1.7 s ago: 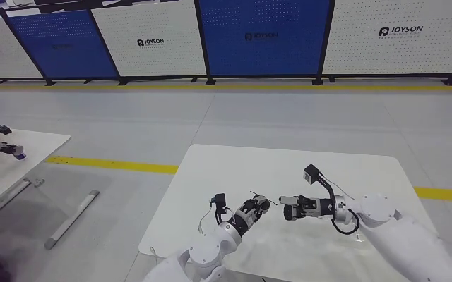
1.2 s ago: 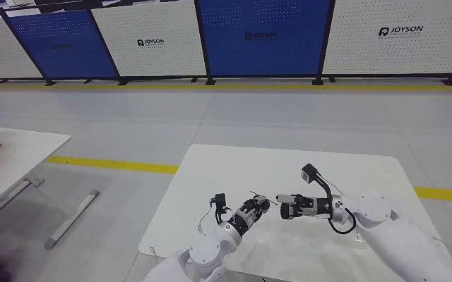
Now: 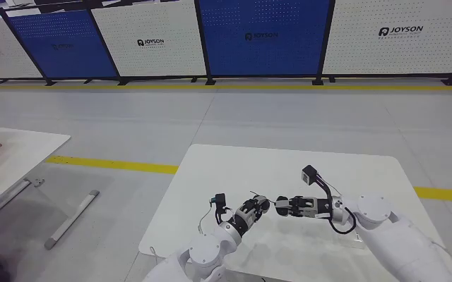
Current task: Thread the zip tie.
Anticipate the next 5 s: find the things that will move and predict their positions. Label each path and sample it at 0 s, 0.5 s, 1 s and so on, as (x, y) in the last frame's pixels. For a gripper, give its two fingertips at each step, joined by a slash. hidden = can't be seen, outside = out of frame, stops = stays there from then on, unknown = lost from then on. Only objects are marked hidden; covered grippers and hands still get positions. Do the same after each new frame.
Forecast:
black zip tie: (263, 198) (268, 200) (273, 204) (278, 209) stops
robot's left gripper: (266, 195)/(266, 195) (263, 209)/(264, 184) (262, 211)/(263, 183) (262, 211)/(263, 183) (267, 222)/(270, 195) (276, 222)/(274, 192) (277, 218)/(276, 191) (278, 217)/(276, 191) (277, 216)/(274, 189) (276, 215)/(273, 189) (277, 217)/(274, 193)
robot's right gripper: (274, 205)/(274, 205) (275, 205)/(275, 205) (287, 213)/(287, 213) stops

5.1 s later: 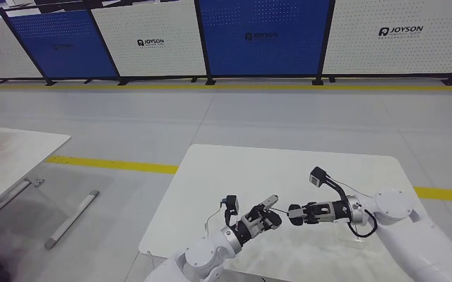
black zip tie: (275, 209) (274, 208) (274, 208) (274, 208) (270, 205) (265, 200) (260, 195) (259, 190) (257, 185) (256, 191) (253, 190)
robot's left gripper: (277, 216)/(275, 194) (279, 206)/(279, 205) (278, 204)/(278, 203) (277, 204)/(277, 204) (277, 206)/(277, 205) (273, 202)/(273, 202) (265, 196)/(265, 196) (271, 201)/(271, 201) (260, 182)/(260, 182) (260, 191)/(261, 191) (259, 194)/(259, 193)
robot's right gripper: (287, 216)/(287, 216) (287, 216)/(287, 216) (287, 216)/(287, 216) (287, 216)/(287, 216) (287, 212)/(287, 213) (307, 203)/(301, 215) stops

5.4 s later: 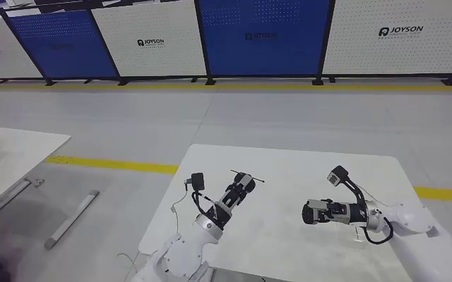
black zip tie: (247, 176) (249, 186) (252, 199) (255, 200) (255, 193) (254, 188) (257, 196) (262, 203) (264, 203) stops
robot's left gripper: (251, 173)/(251, 173) (252, 180)/(252, 179) (256, 201)/(256, 201) (259, 201)/(259, 201) (256, 185)/(256, 185) (256, 186)/(256, 186) (259, 195)/(259, 195) (266, 197)/(266, 197) (264, 196)/(264, 196) (269, 201)/(269, 201) (269, 201)/(269, 201)
robot's right gripper: (308, 203)/(302, 215) (308, 203)/(302, 215) (308, 203)/(302, 215) (308, 203)/(302, 215) (308, 203)/(302, 215) (308, 203)/(302, 215) (308, 203)/(302, 215) (308, 203)/(302, 215) (308, 203)/(302, 215) (307, 203)/(302, 213) (318, 207)/(325, 216)

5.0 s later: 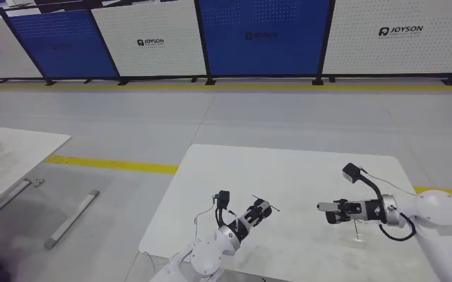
robot's right gripper: (318, 207)/(325, 216) (325, 203)/(342, 212) (328, 207)/(351, 213) (340, 200)/(375, 215) (340, 203)/(375, 217) (339, 206)/(377, 219) (337, 211)/(380, 219) (341, 218)/(380, 213) (340, 221)/(379, 215) (346, 221)/(368, 220) (348, 221)/(363, 222)

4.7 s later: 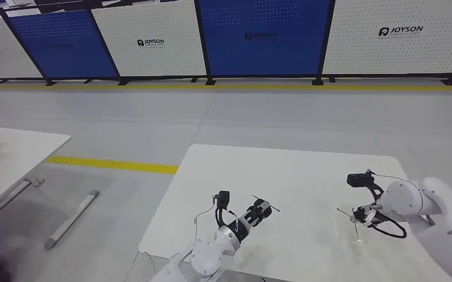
black zip tie: (355, 223) (355, 223) (355, 223) (355, 223) (355, 223) (356, 223) (355, 221) (352, 217) (349, 211) (346, 204) (343, 198)
robot's right gripper: (349, 221)/(365, 220) (347, 222)/(362, 223) (349, 223)/(363, 224) (349, 225)/(358, 225) (349, 224)/(360, 225) (354, 224)/(356, 224) (354, 223)/(354, 223) (351, 217)/(352, 217) (350, 214)/(350, 214) (344, 197)/(345, 198) (343, 197)/(343, 198)

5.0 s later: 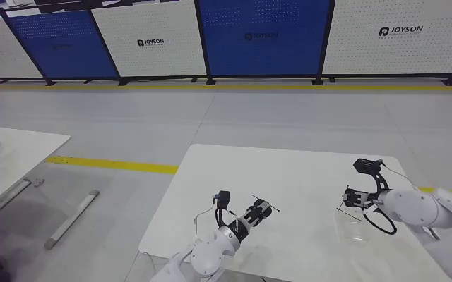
black zip tie: (343, 198) (332, 197) (321, 196) (314, 193) (314, 193) (314, 193) (314, 193) (314, 193) (314, 200) (311, 204) (314, 208)
robot's right gripper: (343, 197)/(343, 198) (322, 191)/(322, 191) (320, 195)/(320, 195) (313, 191)/(313, 191) (313, 191)/(313, 191) (313, 191)/(313, 191) (313, 191)/(313, 191) (313, 191)/(313, 191) (312, 198)/(313, 198) (308, 204)/(308, 204) (322, 202)/(322, 202)

